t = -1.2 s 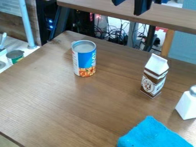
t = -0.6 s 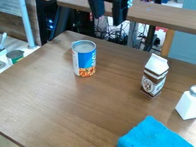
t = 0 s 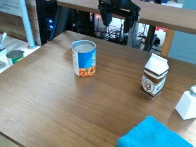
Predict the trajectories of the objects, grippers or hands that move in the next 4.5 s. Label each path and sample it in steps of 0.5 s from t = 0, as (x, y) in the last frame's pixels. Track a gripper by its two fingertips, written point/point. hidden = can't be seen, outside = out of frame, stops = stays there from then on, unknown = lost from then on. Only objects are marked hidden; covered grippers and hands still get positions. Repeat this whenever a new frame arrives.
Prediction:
blue alphabet soup can: (84, 58) (84, 58) (84, 58) (77, 61) (71, 66) (65, 73) (57, 83) (48, 94) (43, 100) (43, 100)
black robot gripper: (107, 26)/(126, 33) (99, 25)/(118, 32) (78, 25)/(96, 31) (73, 39)/(91, 45) (69, 50)/(86, 56) (63, 55)/(80, 60) (57, 65)/(73, 71) (49, 76)/(66, 83) (50, 64)/(67, 71) (62, 17)/(79, 23)

